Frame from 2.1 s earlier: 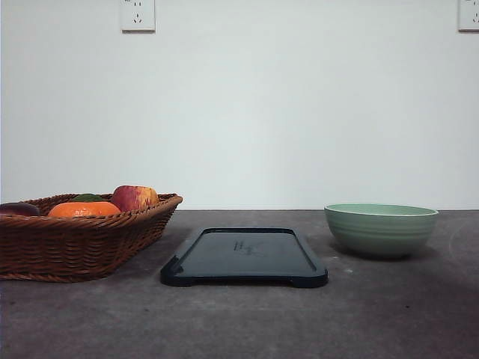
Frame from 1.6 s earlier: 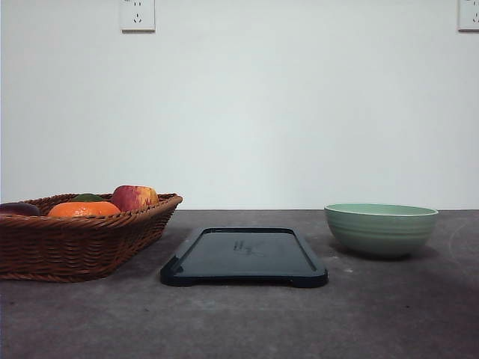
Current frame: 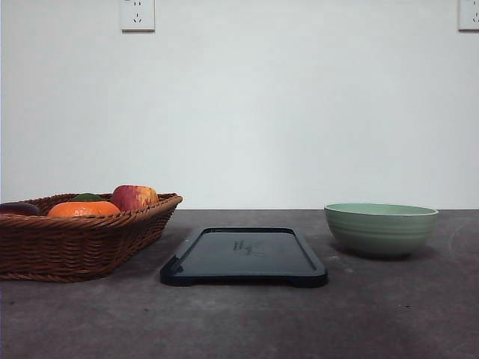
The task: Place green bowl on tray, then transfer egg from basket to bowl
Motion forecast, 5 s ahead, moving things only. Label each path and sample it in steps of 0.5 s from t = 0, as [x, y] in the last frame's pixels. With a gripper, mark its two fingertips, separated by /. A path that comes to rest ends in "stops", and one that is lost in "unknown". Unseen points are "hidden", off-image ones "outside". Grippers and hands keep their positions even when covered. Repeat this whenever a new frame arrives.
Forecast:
green bowl: [381, 230] [381, 230] [381, 230] [381, 230] [381, 230] [381, 230] [371, 203] [356, 163] [266, 171] [235, 218] [234, 227]
robot's left gripper: [1, 70]/[1, 70] [24, 121]/[24, 121] [15, 126]/[44, 112] stops
robot's right gripper: [476, 97]/[476, 97] [444, 140]/[445, 140] [420, 149]/[446, 157] [447, 137]/[475, 144] [427, 167]/[451, 172] [416, 224]/[422, 225] [422, 218]/[422, 218] [377, 157]/[377, 157] [276, 180]/[276, 180] [274, 221]/[275, 221] [268, 199]/[283, 202]

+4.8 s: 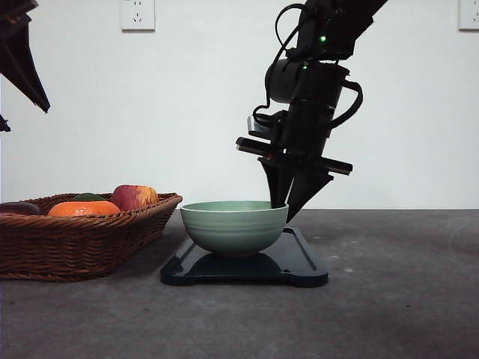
brown egg: hidden hidden hidden hidden hidden hidden hidden hidden hidden [72, 199] [119, 123]
robot's left gripper: [17, 125]/[45, 111] [17, 125]/[44, 112] [17, 125]/[44, 112] [16, 126]/[44, 113] [28, 142]/[56, 132] [70, 169]/[103, 163] [71, 217]/[104, 213] [78, 231]/[97, 229] [79, 232]/[89, 231] [75, 203]/[86, 202] [131, 115]/[141, 113]
robot's right gripper: [269, 224]/[282, 226] [262, 173]/[275, 176] [279, 152]/[292, 155] [367, 155]/[382, 159] [431, 138]/[448, 143] [431, 138]/[448, 143] [430, 138]/[448, 143] [426, 133]/[444, 138] stops

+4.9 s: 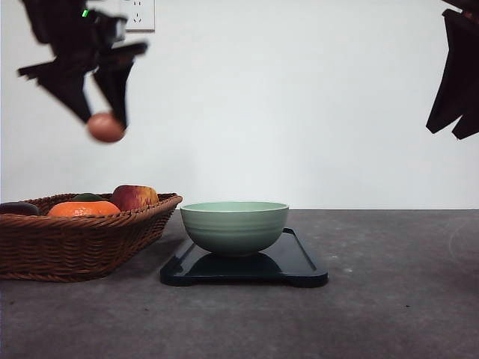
brown egg: [106, 128] [199, 94] [218, 138] hidden hidden hidden hidden hidden hidden hidden hidden
robot's left gripper: [109, 133]/[120, 131] [202, 93]/[212, 88] [223, 138]/[233, 135] [236, 205]/[246, 203] [237, 227]/[247, 226] [236, 235]/[251, 235] [232, 223]/[255, 222] [230, 171]/[253, 167] [154, 153]/[178, 147] [31, 135]/[58, 124] outside
robot's right gripper: [427, 132]/[444, 136] [423, 128]/[440, 133] [422, 126]/[439, 131] [419, 123]/[436, 128] [418, 122]/[435, 127] [418, 122]/[435, 127] [418, 122]/[435, 127] [419, 123]/[436, 129] [419, 123]/[436, 128] [419, 123]/[436, 128] [409, 121]/[411, 122]

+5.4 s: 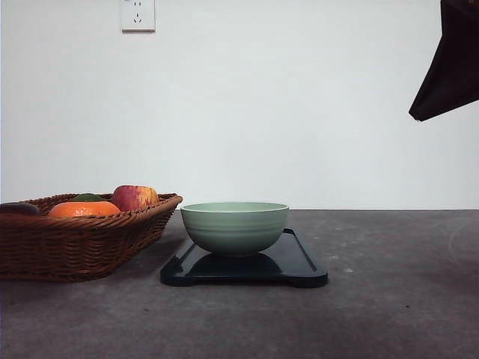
robot's right gripper: [407, 117]/[408, 118] [407, 117]/[408, 117] [407, 116]/[408, 117] [407, 116]/[408, 116] [407, 115]/[408, 116] outside outside outside stops

